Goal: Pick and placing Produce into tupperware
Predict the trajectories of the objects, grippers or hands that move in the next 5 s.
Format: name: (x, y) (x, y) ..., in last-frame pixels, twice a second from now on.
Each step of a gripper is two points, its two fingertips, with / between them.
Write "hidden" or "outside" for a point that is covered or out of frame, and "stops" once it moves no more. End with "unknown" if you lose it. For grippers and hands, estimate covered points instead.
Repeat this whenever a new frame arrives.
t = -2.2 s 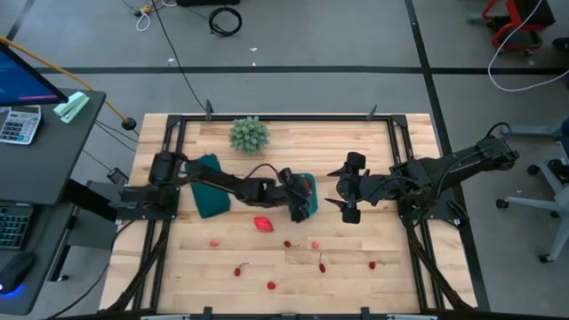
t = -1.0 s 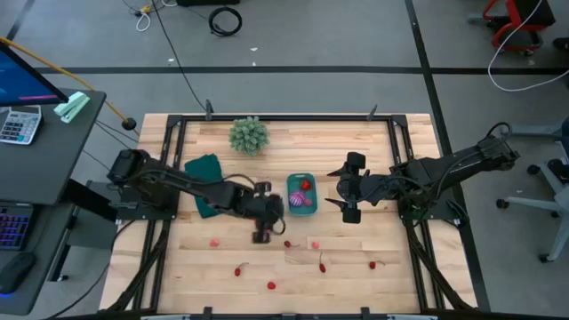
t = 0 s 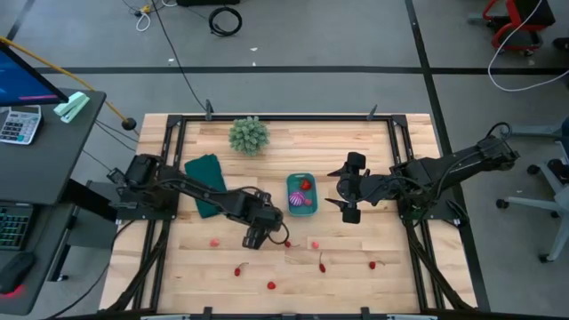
robot's left gripper: (267, 217)/(264, 230) (266, 218)/(264, 230) (272, 215)/(270, 228) (308, 187)/(309, 201) (309, 188)/(313, 201) (309, 193)/(312, 206) (303, 200)/(305, 214) (300, 195)/(301, 210) (258, 199)/(263, 212) (233, 201)/(241, 213) (218, 221)/(227, 228)

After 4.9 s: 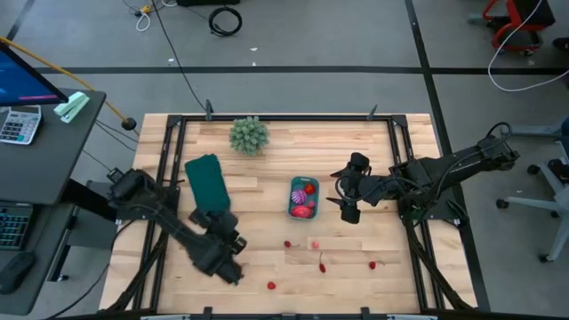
robot's left gripper: (221, 214)/(230, 222) (210, 238)/(219, 243) (215, 247)/(223, 251) (217, 247)/(223, 250) (226, 257)/(230, 263) (217, 254)/(219, 257) (202, 235)/(202, 236) (220, 243)/(220, 244) (224, 242)/(226, 247) (217, 238)/(222, 246) (214, 238)/(219, 246)

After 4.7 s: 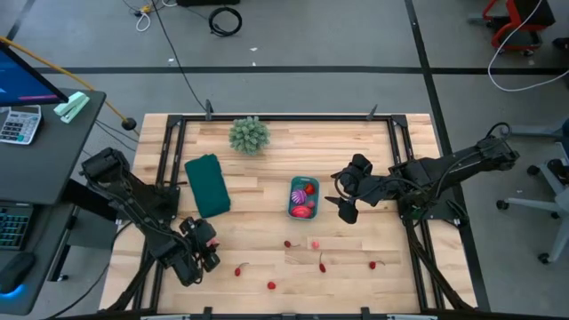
small pink toy peach: (214, 243) (214, 243) (214, 243) (215, 242) (223, 238) (264, 203) (294, 196) (307, 199) stops
robot's left gripper: (214, 237)/(219, 245) (213, 236)/(218, 244) (215, 238)/(219, 245) (215, 239)/(219, 244) (229, 236)/(230, 238) (270, 200)/(271, 201) (293, 191)/(294, 193) (310, 194)/(312, 197) (309, 194)/(313, 200) (300, 189)/(303, 195) (277, 204)/(278, 209)
robot's right gripper: (325, 198)/(331, 177) (325, 198)/(331, 177) (325, 198)/(331, 177) (325, 198)/(331, 177) (325, 198)/(331, 177) (324, 197)/(330, 176) (323, 192)/(330, 171) (324, 193)/(331, 172) (324, 193)/(331, 172) (339, 218)/(346, 199) (364, 248)/(373, 234)

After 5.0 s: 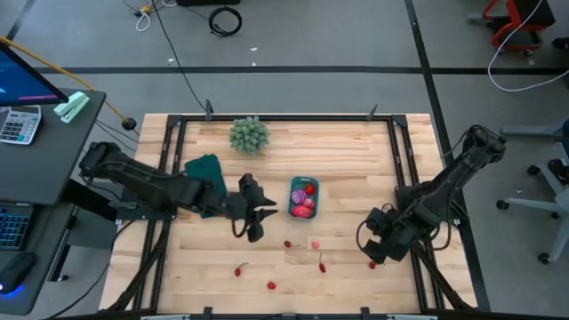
red cherry with stem: (373, 265) (373, 265) (373, 265) (373, 265) (373, 265) (373, 265) (373, 265) (354, 235) (336, 205) (321, 188) (309, 189)
robot's left gripper: (277, 204)/(278, 209) (273, 216)/(273, 220) (274, 209)/(275, 213) (271, 208)/(272, 213) (270, 209)/(271, 213) (270, 209)/(271, 213) (270, 209)/(271, 213) (270, 209)/(271, 213) (270, 209)/(271, 212) (272, 204)/(272, 208) (272, 204)/(272, 207)
robot's right gripper: (364, 248)/(373, 234) (361, 261)/(365, 243) (347, 243)/(354, 227) (359, 263)/(367, 249) (378, 278)/(386, 263) (375, 271)/(383, 255) (377, 269)/(383, 254) (377, 262)/(379, 257) (341, 225)/(341, 224) (308, 190)/(308, 190) (310, 193)/(311, 192)

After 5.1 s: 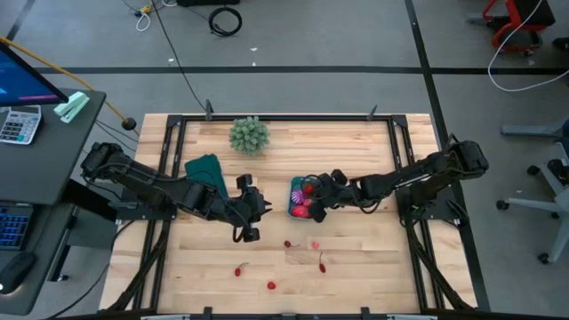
robot's right gripper: (310, 194)/(311, 192) (305, 222)/(307, 217) (315, 271)/(314, 265) (316, 271)/(316, 264) (324, 274)/(327, 262) (316, 266)/(321, 255) (317, 261)/(320, 255) (317, 254)/(317, 253) (314, 214)/(315, 212) (302, 197)/(303, 196) (301, 207)/(304, 201)

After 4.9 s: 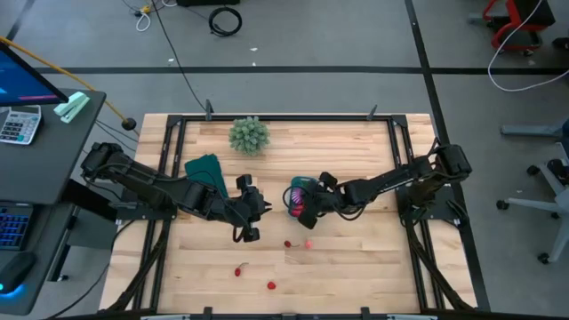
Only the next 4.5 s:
teal tupperware container: (303, 197) (304, 205) (306, 212) (306, 216) (303, 208) (300, 203) stops
pink-red toy sweet potato: (301, 212) (302, 219) (303, 226) (304, 229) (301, 221) (300, 216) stops
purple striped toy onion: (299, 196) (300, 203) (301, 210) (301, 214) (298, 206) (296, 201) stops
red toy strawberry: hidden hidden hidden (311, 206) (308, 197) (306, 192) (306, 192) (306, 192) (306, 192) hidden
small pink toy fruit: hidden hidden hidden (314, 224) (311, 216) (309, 211) hidden hidden hidden hidden
small pink toy peach: hidden hidden hidden (312, 223) (310, 215) (309, 210) hidden hidden hidden hidden
red cherry with stem: hidden hidden hidden (311, 211) (309, 202) (307, 196) hidden hidden hidden hidden
red cherry with stem: hidden hidden hidden (312, 217) (309, 208) (308, 203) hidden hidden hidden hidden
robot's right gripper: (301, 200)/(304, 194) (309, 247)/(311, 239) (313, 257)/(315, 248) (312, 254)/(314, 246) (303, 238)/(308, 228) (307, 246)/(311, 237) (306, 239)/(308, 236) (295, 212)/(298, 207) (300, 210)/(303, 205) (299, 212)/(303, 203)

